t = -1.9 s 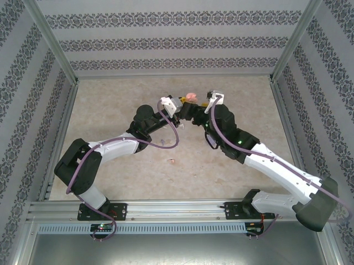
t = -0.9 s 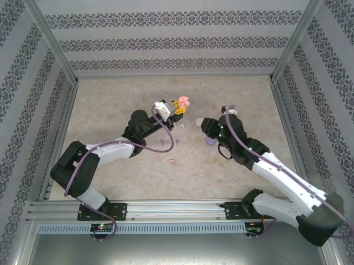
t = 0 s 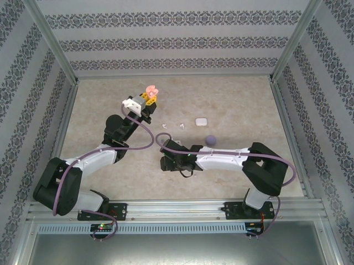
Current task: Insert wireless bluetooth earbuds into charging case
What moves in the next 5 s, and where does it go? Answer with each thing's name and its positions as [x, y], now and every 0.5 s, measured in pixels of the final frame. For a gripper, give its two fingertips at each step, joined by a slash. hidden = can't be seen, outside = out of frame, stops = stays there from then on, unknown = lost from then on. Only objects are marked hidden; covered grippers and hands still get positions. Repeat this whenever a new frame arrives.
pink charging case: [152, 91] [149, 91] [149, 91] [149, 91] [149, 91] [149, 91] [150, 91] [151, 91] [157, 94] [169, 98] [180, 103]
robot's left gripper: [152, 94]/[155, 96] [150, 93]/[153, 95] [150, 93]/[153, 95] [150, 93]/[153, 95] [150, 93]/[153, 95] [150, 93]/[153, 95] [150, 93]/[153, 95] [151, 94]/[154, 96] [157, 97]/[159, 99] [176, 106]/[178, 110] [182, 106]/[183, 109]
robot's right gripper: [164, 162]/[173, 162] [161, 163]/[171, 162] [164, 159]/[173, 159] [165, 157]/[175, 156] [165, 157]/[172, 154] [169, 160]/[175, 157] [169, 159]/[173, 157] [172, 159]/[175, 158] [185, 129]/[188, 129] [193, 95]/[196, 95] [187, 93]/[190, 93]

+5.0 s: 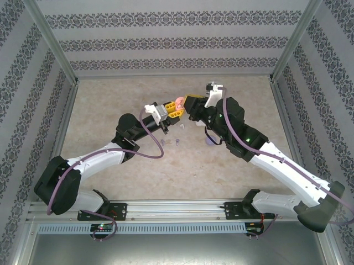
pink charging case: [180, 103] [181, 103] [182, 102] [182, 103] [182, 103] [182, 104] [180, 104] [186, 100] [189, 96] stops
pink earbud: hidden hidden hidden hidden hidden hidden [184, 105] [190, 101] [193, 98] stops
robot's left gripper: [181, 106]/[183, 109] [182, 105]/[184, 108] [182, 105]/[184, 108] [183, 106]/[185, 110] [183, 106]/[185, 109] [179, 105]/[181, 107] [180, 107]/[182, 110] [189, 103]/[191, 105] [189, 98]/[191, 101] stops
robot's right gripper: [187, 93]/[190, 94] [185, 95]/[188, 95] [185, 98]/[186, 98] [184, 99]/[189, 100] [188, 88]/[199, 91] [212, 116]/[223, 121] [251, 125]/[259, 136] [278, 128]/[283, 141] [274, 128]/[279, 139] [267, 132]/[273, 142] [257, 128]/[264, 137]

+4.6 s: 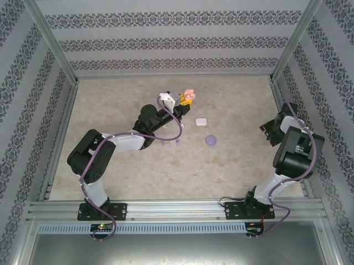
pink earbud: hidden hidden [271, 141] hidden hidden hidden hidden [237, 158] [237, 158] [235, 158] [233, 158]
robot's right gripper: [266, 131]/[272, 141] [262, 126]/[269, 135] [270, 130]/[277, 138] [261, 132]/[268, 140] [253, 134]/[261, 141] [242, 144]/[249, 149] [216, 148]/[224, 154] [233, 141]/[243, 150] [235, 152]/[244, 160] [225, 153]/[234, 159] [212, 140]/[222, 146]

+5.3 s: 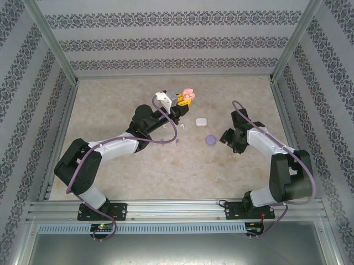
pink charging case: [189, 94] [190, 95] [191, 96] [191, 97] [192, 97] [192, 98] [191, 100] [190, 103] [189, 109] [190, 108] [189, 104]
pink earbud: [192, 96] [193, 96] [194, 97] [195, 98] [195, 99] [195, 100] [194, 102] [194, 104] [193, 112] [193, 110] [192, 106]
robot's left gripper: [189, 97]/[191, 100] [190, 99]/[192, 101] [192, 100]/[194, 102] [192, 100]/[194, 102] [192, 101]/[194, 103] [192, 101]/[194, 103] [192, 101]/[194, 103] [190, 106]/[192, 108] [189, 114]/[191, 117] [191, 113]/[193, 116] [188, 105]/[189, 108]
robot's right gripper: [225, 140]/[235, 147] [226, 150]/[236, 156] [224, 151]/[233, 156] [227, 152]/[234, 157] [227, 150]/[233, 155] [227, 151]/[232, 155] [229, 152]/[230, 153] [230, 139]/[231, 140] [216, 101]/[218, 102] [202, 89]/[204, 89] [203, 93]/[206, 92]

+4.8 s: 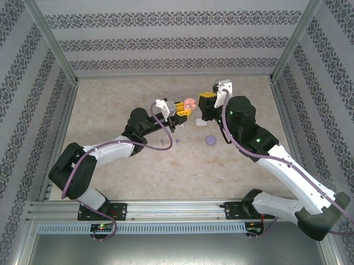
robot's right gripper: [202, 92]/[205, 92] [198, 95]/[200, 94] [195, 100]/[197, 100] [194, 100]/[195, 100] [192, 102]/[193, 102] [189, 105]/[193, 103] [192, 110]/[204, 105] [207, 106]/[219, 104] [195, 108]/[195, 108] [188, 108]/[188, 108] [192, 107]/[192, 107]

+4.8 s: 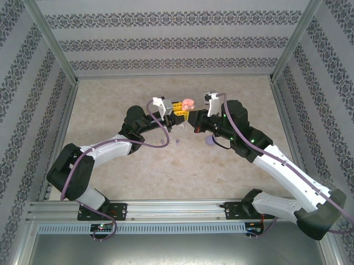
pink charging case: [188, 104] [188, 104] [188, 107] [189, 110] [184, 109] [160, 105] hidden hidden [144, 122] stops
purple round charging case: [211, 140] [211, 140] [211, 140] [211, 140] [211, 140] [211, 140] [211, 140] [211, 140] [210, 140] [207, 142] [204, 144]
robot's left gripper: [188, 107]/[189, 110] [188, 107]/[189, 110] [188, 108]/[189, 111] [188, 113]/[189, 116] [187, 107]/[189, 110] [158, 109]/[159, 109] [147, 122]/[149, 120] [136, 126]/[142, 120] [126, 110]/[136, 103] [136, 95]/[151, 91] [132, 97]/[146, 89]
robot's right gripper: [188, 110]/[188, 110] [196, 105]/[196, 105] [202, 91]/[202, 91] [184, 95]/[185, 95] [212, 105]/[212, 105] [208, 115]/[209, 116] [203, 116]/[209, 118] [203, 115]/[214, 119] [203, 124]/[219, 127] [201, 134]/[216, 135] [195, 140]/[209, 140]

